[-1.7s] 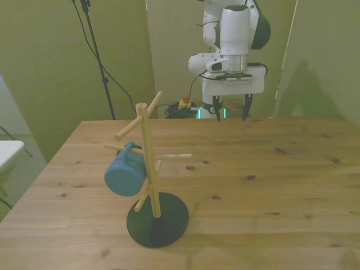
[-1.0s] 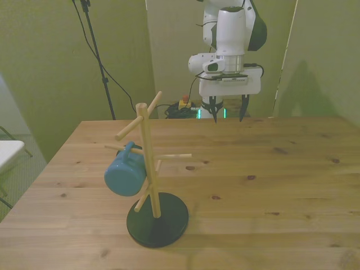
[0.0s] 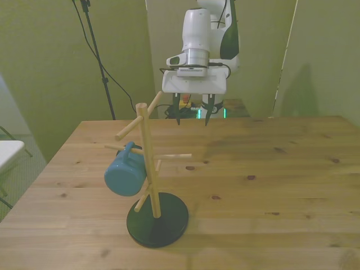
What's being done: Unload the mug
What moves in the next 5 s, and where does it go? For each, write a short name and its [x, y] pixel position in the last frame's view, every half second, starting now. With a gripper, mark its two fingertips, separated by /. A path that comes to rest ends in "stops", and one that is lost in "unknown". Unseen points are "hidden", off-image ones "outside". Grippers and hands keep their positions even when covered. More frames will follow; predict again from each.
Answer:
blue mug: [126, 172] [126, 172] [126, 172] [126, 172] [127, 171] [128, 169] [129, 168] [129, 168] [129, 167] [129, 166] [128, 161]
gripper: [180, 123]/[205, 124] [165, 133]/[192, 135] [136, 127]/[161, 130] [116, 132]/[140, 136] [103, 146]/[129, 152] [100, 152]/[129, 159] [98, 166]/[128, 176] [100, 165]/[126, 174] [106, 167]/[120, 172] [113, 170]/[114, 171] [113, 159]/[113, 159]

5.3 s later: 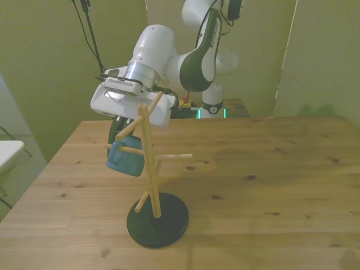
blue mug: [127, 155] [112, 145] [145, 132] [201, 126] [217, 126] [215, 140] [214, 148] [214, 151] stops
gripper: [113, 156]/[113, 156] [99, 147]/[99, 147] [127, 137]/[127, 137] [186, 132]/[186, 132] [206, 127]/[206, 127] [203, 146]/[203, 146] [203, 153]/[203, 153] [202, 155]/[202, 155] [200, 155]/[205, 155] [197, 153]/[214, 152] [196, 139]/[221, 137]

